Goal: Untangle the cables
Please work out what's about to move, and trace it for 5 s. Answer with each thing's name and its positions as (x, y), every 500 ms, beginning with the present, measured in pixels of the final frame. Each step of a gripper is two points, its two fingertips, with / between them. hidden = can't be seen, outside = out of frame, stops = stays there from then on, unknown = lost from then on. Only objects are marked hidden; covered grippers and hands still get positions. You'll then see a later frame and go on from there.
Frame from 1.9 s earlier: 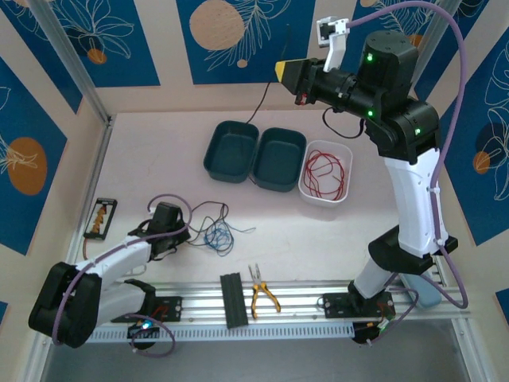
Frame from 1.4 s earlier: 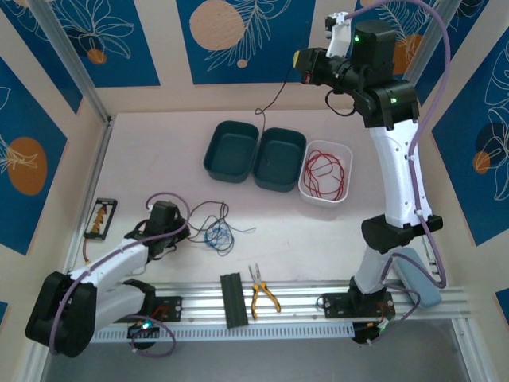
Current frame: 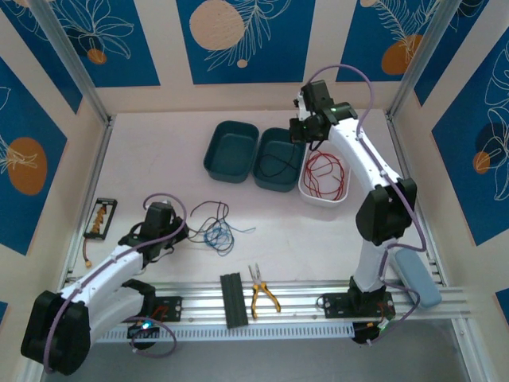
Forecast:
black cable: (206, 224) (206, 224) (206, 224) (206, 223) (207, 217) (208, 203) (211, 198) (213, 199) (217, 195) (227, 173) (237, 151)
blue cable: (217, 236) (217, 236) (217, 236) (217, 235) (216, 234) (215, 228) stops
robot's left gripper: (181, 228)/(183, 227) (180, 229)/(183, 228) (179, 229)/(182, 228) (180, 229)/(182, 228) (185, 221)/(186, 221) (190, 193)/(190, 193) (193, 186)/(194, 186) (194, 188)/(195, 188) (174, 190)/(198, 188) (142, 198)/(170, 191) (147, 208)/(174, 200)
robot's right gripper: (296, 136)/(296, 136) (284, 154)/(284, 154) (279, 159)/(288, 157) (280, 154)/(294, 151) (244, 179)/(266, 172) (233, 194)/(252, 185) (230, 196)/(248, 189) (231, 201)/(237, 199) (232, 190)/(233, 190) (233, 170)/(234, 170) (249, 148)/(249, 148)

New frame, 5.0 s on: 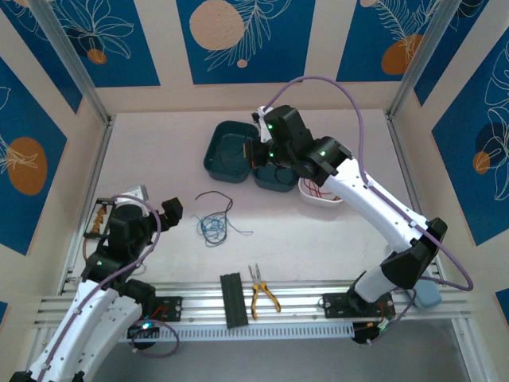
black cable: (237, 151) (259, 124) (280, 114) (280, 131) (279, 148) (277, 158) (274, 167) stops
robot's left gripper: (147, 208)/(174, 200) (150, 210)/(176, 202) (151, 212)/(177, 203) (152, 212)/(178, 204) (152, 212)/(178, 204) (152, 212)/(178, 204) (152, 212)/(179, 204) (153, 214)/(179, 205) (155, 215)/(181, 206) (162, 220)/(188, 211) (164, 222)/(189, 213)
robot's right gripper: (249, 148)/(250, 148) (270, 129)/(271, 129) (295, 116)/(295, 116) (298, 124)/(298, 124) (296, 136)/(296, 136) (290, 156)/(291, 156) (285, 166)/(287, 166) (284, 162)/(295, 158) (272, 155)/(291, 152) (237, 190)/(253, 188) (227, 210)/(239, 209)

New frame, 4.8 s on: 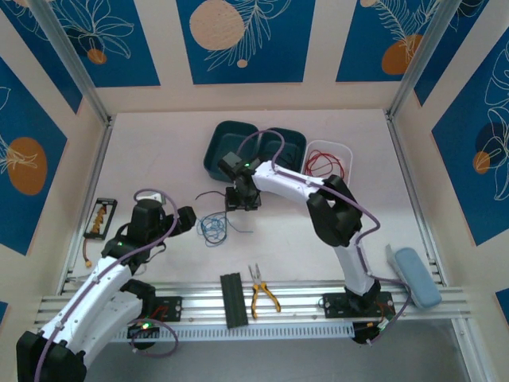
robot's right gripper: (233, 210)/(246, 209) (225, 210)/(237, 209) (226, 213)/(232, 212) (230, 207)/(230, 207) (225, 196)/(229, 196) (228, 201)/(235, 199) (230, 197)/(236, 196) (228, 198)/(234, 197) (227, 198)/(233, 197) (231, 199)/(231, 199) (222, 184)/(222, 184)

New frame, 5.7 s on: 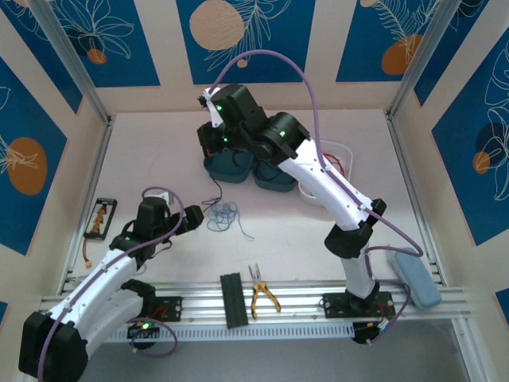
black cable: (212, 185) (217, 218) (217, 218) (217, 218) (217, 218) (218, 218) (219, 209) (225, 188) (230, 165) (237, 149) (254, 148)
blue cable: (220, 215) (217, 216) (217, 216) (217, 216) (217, 216) (217, 215) (211, 210) (202, 202) stops
blue cable: (229, 218) (227, 220) (227, 220) (227, 220) (227, 220) (228, 219) (224, 212) (218, 201) (223, 200) (227, 203) (224, 206)
robot's left gripper: (175, 221)/(198, 212) (174, 220)/(197, 211) (172, 221)/(195, 211) (161, 229)/(184, 215) (150, 238)/(172, 221) (152, 240)/(174, 222) (153, 239)/(175, 221) (155, 238)/(176, 221) (156, 237)/(177, 220) (173, 214)/(191, 204) (176, 212)/(193, 203)
robot's right gripper: (203, 135)/(203, 135) (213, 115)/(213, 115) (236, 197)/(241, 196) (214, 235)/(222, 229) (217, 237)/(225, 231) (220, 234)/(222, 233) (215, 213)/(216, 213) (219, 190)/(219, 190) (232, 169)/(232, 169) (243, 160)/(243, 160) (266, 145)/(266, 145)

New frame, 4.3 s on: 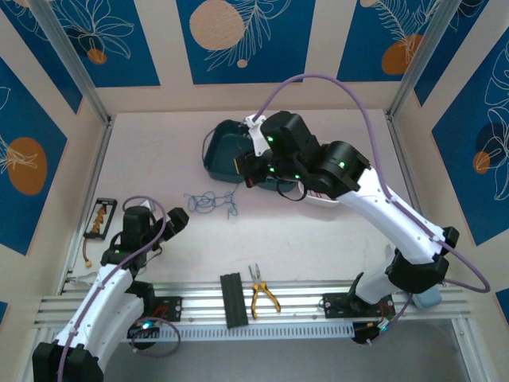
black cable: (230, 150) (247, 148) (264, 147) (272, 149) (272, 154) (273, 159) stops
robot's left gripper: (163, 230)/(183, 215) (176, 209)/(193, 201) (176, 213)/(193, 205) (175, 216)/(192, 207) (174, 216)/(192, 207) (173, 215)/(191, 207) (172, 220)/(190, 210) (172, 215)/(192, 204) (181, 206)/(200, 197) (191, 203)/(201, 199) (199, 195)/(199, 195)
robot's right gripper: (239, 162)/(239, 162) (253, 151)/(253, 151) (271, 143)/(271, 143) (280, 149)/(280, 149) (279, 163)/(279, 163) (273, 168)/(273, 168) (268, 167)/(278, 168) (264, 172)/(282, 173) (249, 198)/(278, 197) (239, 205)/(268, 205) (236, 212)/(263, 213)

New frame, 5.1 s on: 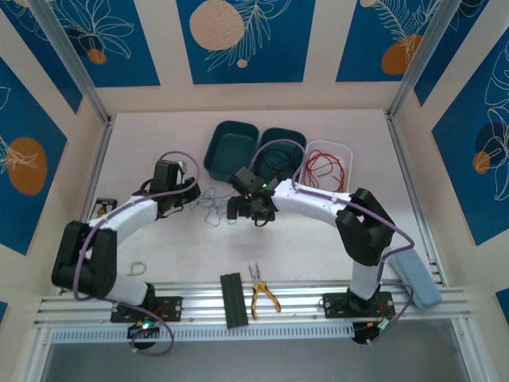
blue cable: (206, 200) (207, 196) (208, 195) (210, 193) (211, 192) (209, 187) (203, 184) (201, 181) (208, 178) (221, 173) (232, 166)
robot's left gripper: (198, 190)/(198, 190) (195, 179)/(195, 179) (197, 179)/(197, 179) (199, 178)/(199, 178) (200, 177)/(200, 177) (192, 172)/(192, 172) (185, 163)/(185, 163) (188, 158)/(188, 158) (195, 159)/(195, 159) (200, 164)/(200, 164) (195, 163)/(195, 163)
robot's right gripper: (236, 214)/(261, 214) (233, 208)/(253, 209) (219, 204)/(236, 205) (210, 195)/(227, 197) (214, 200)/(221, 201) (228, 200)/(234, 202) (232, 201)/(238, 202) (227, 200)/(244, 201) (210, 186)/(234, 178) (230, 155)/(252, 154) (270, 161)/(289, 165)

